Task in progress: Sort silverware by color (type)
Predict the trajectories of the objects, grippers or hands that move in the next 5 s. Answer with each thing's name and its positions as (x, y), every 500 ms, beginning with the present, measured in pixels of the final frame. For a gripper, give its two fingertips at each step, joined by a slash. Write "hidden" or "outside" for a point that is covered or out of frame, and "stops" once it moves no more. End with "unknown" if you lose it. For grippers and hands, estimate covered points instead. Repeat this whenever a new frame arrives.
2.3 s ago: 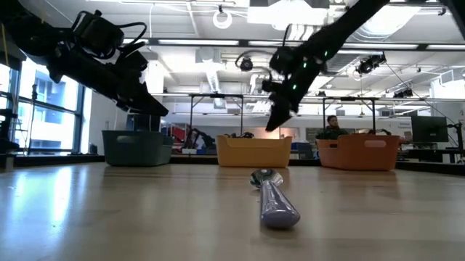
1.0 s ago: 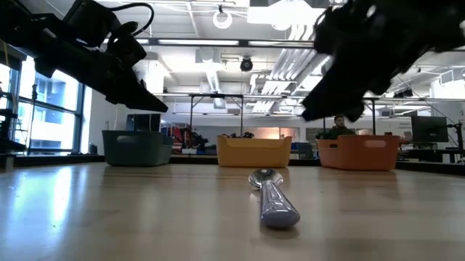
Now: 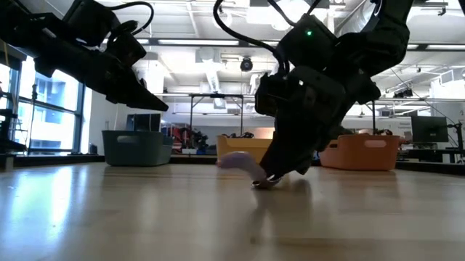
purple-handled spoon: (247, 167) (237, 187) (272, 153) (295, 150) (296, 163) (294, 170) (294, 170) hidden hidden hidden hidden
robot's right gripper: (264, 183)/(264, 185) (267, 155)/(267, 155) (299, 112)/(299, 112) (325, 117)/(325, 117) (345, 161)/(345, 161) (309, 152)/(309, 150) (301, 167)/(299, 166) (304, 172)/(303, 171) (335, 113)/(335, 113) (348, 135)/(349, 135) (347, 154)/(350, 153)

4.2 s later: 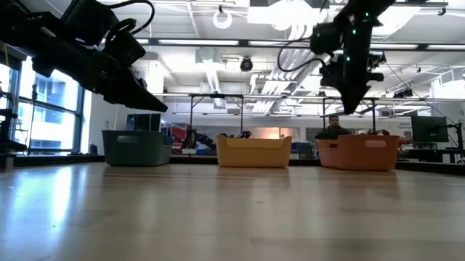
orange-handled spoon: hidden hidden hidden hidden hidden hidden hidden hidden (118, 125) (125, 123) (134, 120)
robot's left gripper: (166, 108)/(163, 107) (166, 109)/(163, 107) (165, 109)/(161, 107) (142, 91)/(142, 91) (10, 83)/(10, 82) outside outside outside (71, 98)/(71, 98) (140, 72)/(140, 72) (147, 85)/(147, 85)
robot's right gripper: (349, 114)/(349, 114) (349, 148)/(350, 148) (352, 146)/(359, 143) (308, 100)/(308, 100) (266, 89)/(266, 89) stops

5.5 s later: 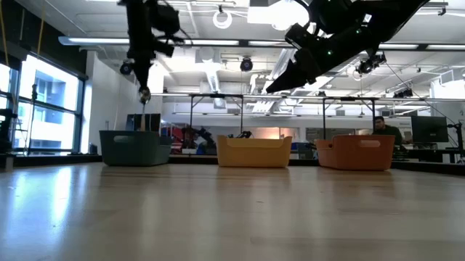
orange-handled spoon: (143, 117) (137, 141) hidden hidden hidden hidden hidden hidden hidden hidden hidden
robot's left gripper: (144, 88)/(144, 88) (138, 123)/(138, 123) (141, 134)/(141, 134) (144, 125)/(144, 125) (186, 83)/(186, 83) (186, 84)/(186, 84) (184, 84)/(184, 84) (181, 90)/(181, 90) stops
robot's right gripper: (267, 91)/(267, 91) (267, 91)/(267, 91) (267, 91)/(267, 91) (270, 95)/(270, 95) (318, 126)/(318, 126) (440, 147)/(445, 149) outside outside (327, 127)/(327, 127) (242, 112)/(242, 112) (244, 150)/(244, 150)

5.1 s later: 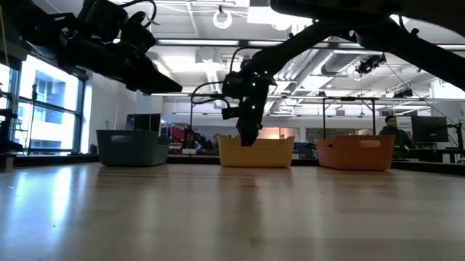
robot's left gripper: (181, 89)/(181, 89) (182, 88)/(182, 88) (178, 87)/(178, 87) (173, 77)/(173, 77) (168, 72)/(167, 72) (162, 59)/(162, 59) (148, 51)/(148, 51) (134, 66)/(134, 66) (128, 71)/(128, 71) stops
robot's right gripper: (244, 153)/(244, 153) (241, 136)/(242, 135) (222, 110)/(222, 110) (247, 95)/(247, 95) (298, 86)/(298, 86) (335, 88)/(335, 88) (352, 80)/(352, 80) (352, 69)/(352, 69) (352, 83)/(352, 83) stops

